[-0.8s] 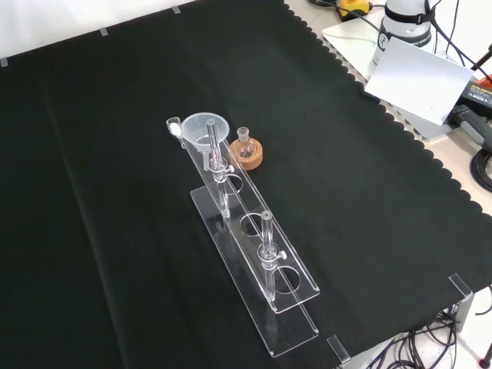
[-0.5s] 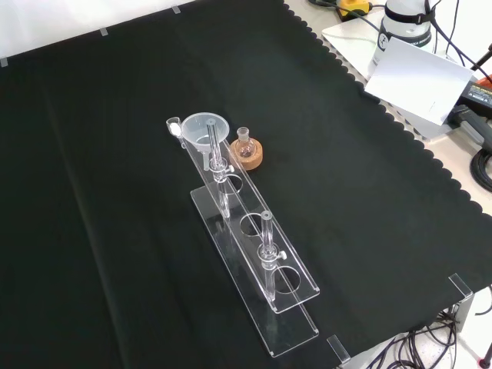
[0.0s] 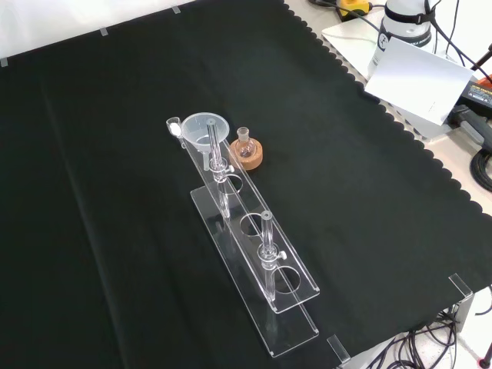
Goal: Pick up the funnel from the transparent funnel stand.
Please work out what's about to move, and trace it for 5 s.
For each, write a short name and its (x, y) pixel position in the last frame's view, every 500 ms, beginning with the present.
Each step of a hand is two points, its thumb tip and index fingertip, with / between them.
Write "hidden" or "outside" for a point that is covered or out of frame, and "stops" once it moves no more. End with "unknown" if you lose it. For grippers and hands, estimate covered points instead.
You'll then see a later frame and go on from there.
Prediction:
five-fingered robot hand: outside outside outside (208, 15)/(155, 8) (209, 42)/(154, 37) (220, 78)/(159, 73) (234, 115)/(165, 109) (243, 133)/(168, 131) (244, 141)/(168, 143) (241, 141)/(167, 147) (237, 142)/(167, 149)

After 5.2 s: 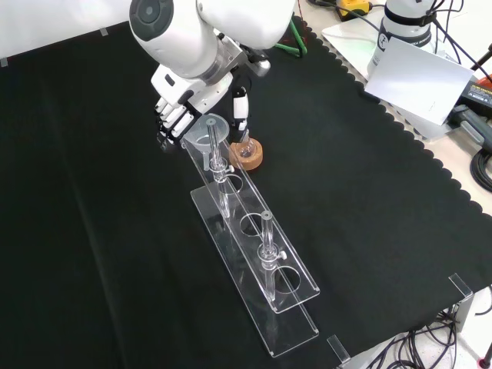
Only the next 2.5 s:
translucent plastic funnel: (205, 135) (203, 134) (202, 134) (202, 134) (211, 129) (207, 97)
five-fingered robot hand: (236, 142)/(168, 150) (230, 138)/(169, 145) (231, 139)/(168, 148) (232, 139)/(167, 151) (235, 135)/(180, 141) (233, 108)/(173, 104)

